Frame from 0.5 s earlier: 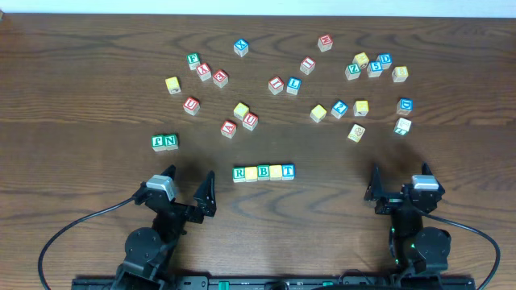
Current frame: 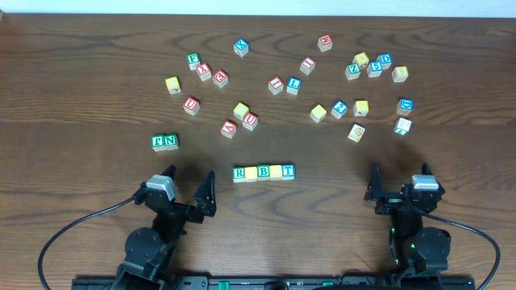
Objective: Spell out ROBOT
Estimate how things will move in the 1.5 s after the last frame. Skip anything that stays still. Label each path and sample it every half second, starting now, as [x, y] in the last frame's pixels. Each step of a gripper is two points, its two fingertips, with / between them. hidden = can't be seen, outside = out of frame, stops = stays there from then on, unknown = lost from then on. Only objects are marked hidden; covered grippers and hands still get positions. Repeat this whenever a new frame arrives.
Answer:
robot's left gripper: [174, 167]/[211, 173] [149, 166]/[187, 164] [139, 167]/[177, 162] [139, 167]/[177, 162]

